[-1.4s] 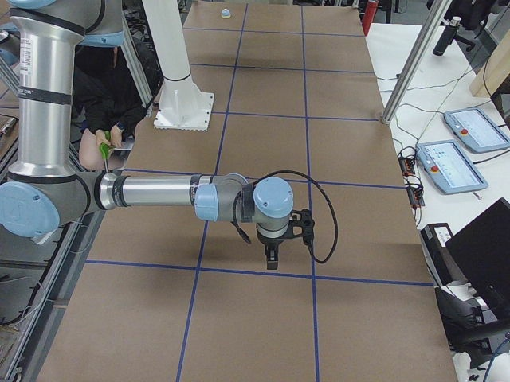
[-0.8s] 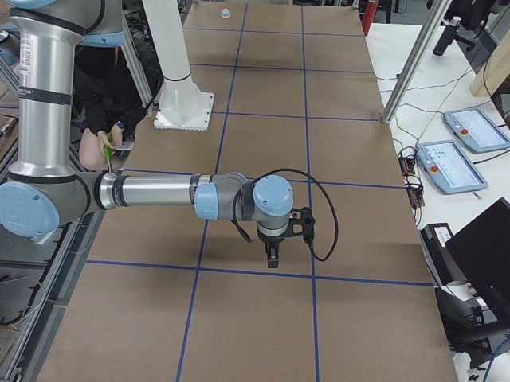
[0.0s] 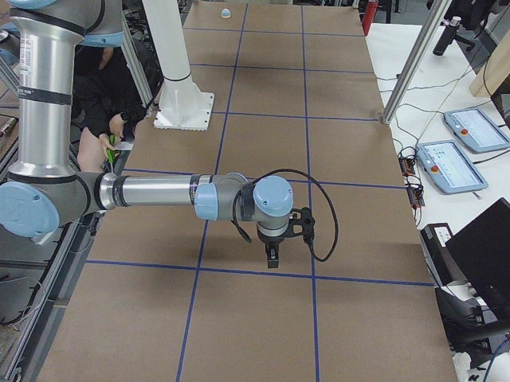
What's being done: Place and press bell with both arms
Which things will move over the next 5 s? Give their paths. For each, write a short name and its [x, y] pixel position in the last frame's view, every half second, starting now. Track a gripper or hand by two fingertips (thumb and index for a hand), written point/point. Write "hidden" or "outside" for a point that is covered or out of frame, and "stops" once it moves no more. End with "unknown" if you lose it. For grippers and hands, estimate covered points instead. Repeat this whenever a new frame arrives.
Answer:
human hand on the right: [112, 132]/[116, 141] [109, 109]/[109, 114] [107, 87]/[102, 87] [104, 69]/[99, 64] [102, 65]/[103, 53] [100, 64]/[103, 50] [101, 64]/[103, 51] stops
robot's left gripper: outside outside [268, 1]/[273, 10] [257, 18]/[265, 29] [243, 19]/[254, 29] [230, 15]/[243, 21] [224, 16]/[237, 19] [223, 13]/[236, 15] [222, 15]/[234, 17] [218, 16]/[230, 18] [214, 16]/[226, 18]
robot's right gripper: [270, 232]/[272, 261] [268, 233]/[270, 262] [267, 234]/[268, 262] [262, 237]/[263, 265] [261, 237]/[261, 265] [262, 235]/[262, 264] [262, 234]/[263, 263] [263, 234]/[264, 262] [263, 231]/[265, 260] stops

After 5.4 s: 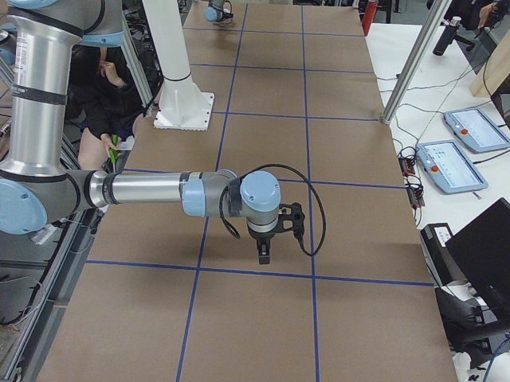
human hand on the right: [101, 68]/[103, 54] [101, 68]/[103, 55] [101, 68]/[103, 55] [102, 70]/[103, 60] [106, 80]/[104, 77] [109, 90]/[104, 93] [110, 98]/[105, 104] [109, 104]/[105, 111] [108, 110]/[106, 117] [109, 111]/[108, 119] [111, 108]/[111, 116]
robot's left gripper: [215, 16]/[227, 18] [217, 15]/[228, 17] [218, 14]/[229, 17] [218, 15]/[227, 17] [214, 12]/[222, 14] [213, 8]/[221, 10] [211, 5]/[219, 7] stops

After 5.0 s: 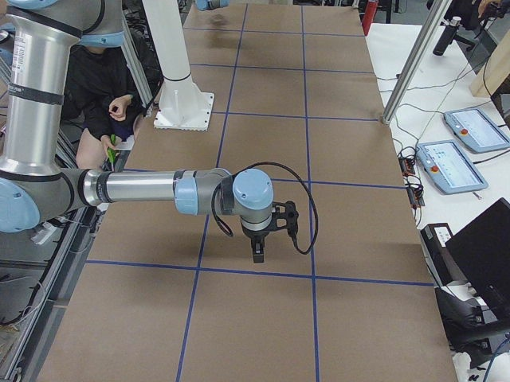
human hand on the right: [111, 107]/[111, 115] [111, 115]/[112, 123] [112, 122]/[114, 130] [112, 129]/[116, 138] [111, 133]/[114, 143] [110, 136]/[112, 149] [110, 138]/[111, 149] stops
robot's left gripper: [208, 3]/[216, 5] [202, 0]/[211, 4] outside/[208, 0] outside outside outside outside outside outside outside outside

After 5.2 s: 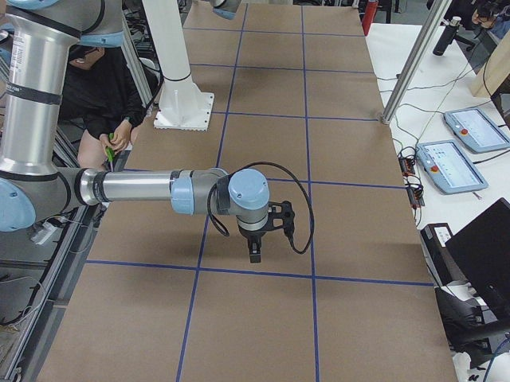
small blue and white bell: hidden hidden hidden hidden hidden hidden hidden hidden hidden [225, 44] [241, 45]
human hand on the right: [112, 140]/[112, 150] [113, 143]/[112, 151] [113, 146]/[113, 154] [114, 151]/[116, 159] stops
robot's left gripper: outside outside outside outside [153, 6]/[148, 15] [160, 20]/[155, 29] [165, 24]/[161, 34] [173, 32]/[169, 42] [191, 41]/[188, 50] [217, 42]/[215, 51] [241, 41]/[240, 50]

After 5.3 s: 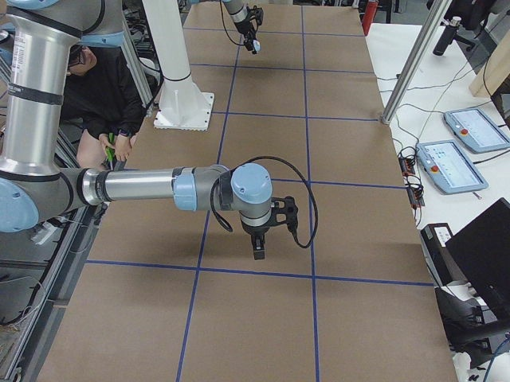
small blue and white bell: [255, 46] [282, 53] [297, 64] [303, 77] [302, 92] [301, 108] [300, 112] stops
robot's left gripper: [256, 46]/[255, 55] [283, 54]/[282, 62] [301, 65]/[299, 72] [304, 79]/[302, 87] [301, 98]/[299, 106] [301, 108]/[299, 117] [301, 110]/[299, 118] [303, 106]/[300, 117] [310, 102]/[307, 113] [327, 86]/[325, 96] [333, 60]/[330, 70]
robot's right gripper: [257, 225]/[260, 253] [258, 225]/[260, 253] [257, 225]/[260, 253] [258, 223]/[260, 251] [258, 223]/[261, 251] [258, 223]/[261, 251] [259, 223]/[261, 251] [258, 223]/[261, 251] [256, 225]/[258, 253] [271, 214]/[274, 242] [301, 174]/[306, 198]

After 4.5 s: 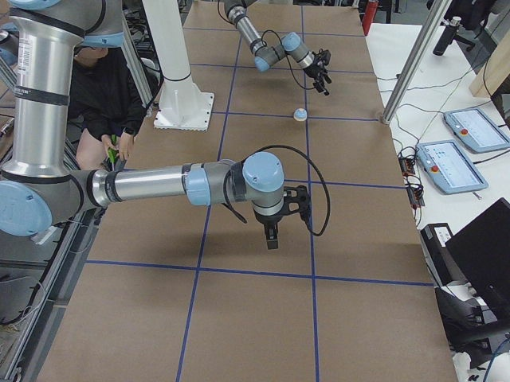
human hand on the right: [119, 149]/[121, 159] [119, 149]/[121, 159] [119, 149]/[122, 159] [119, 149]/[122, 159] [120, 147]/[124, 157] [123, 142]/[127, 152] [127, 138]/[131, 146] stops
robot's left gripper: [327, 86]/[325, 97] [333, 61]/[330, 70] [330, 41]/[327, 49] [316, 21]/[313, 30] [300, 5]/[296, 15] outside/[291, 8] stops
robot's right gripper: [271, 215]/[274, 242] [301, 175]/[306, 198] [312, 137]/[314, 155] [309, 118]/[309, 131] [307, 114]/[306, 122] [302, 107]/[302, 107] [302, 105]/[302, 105] [303, 108]/[303, 108] [302, 111]/[302, 111] [302, 111]/[302, 111] [307, 99]/[307, 102]

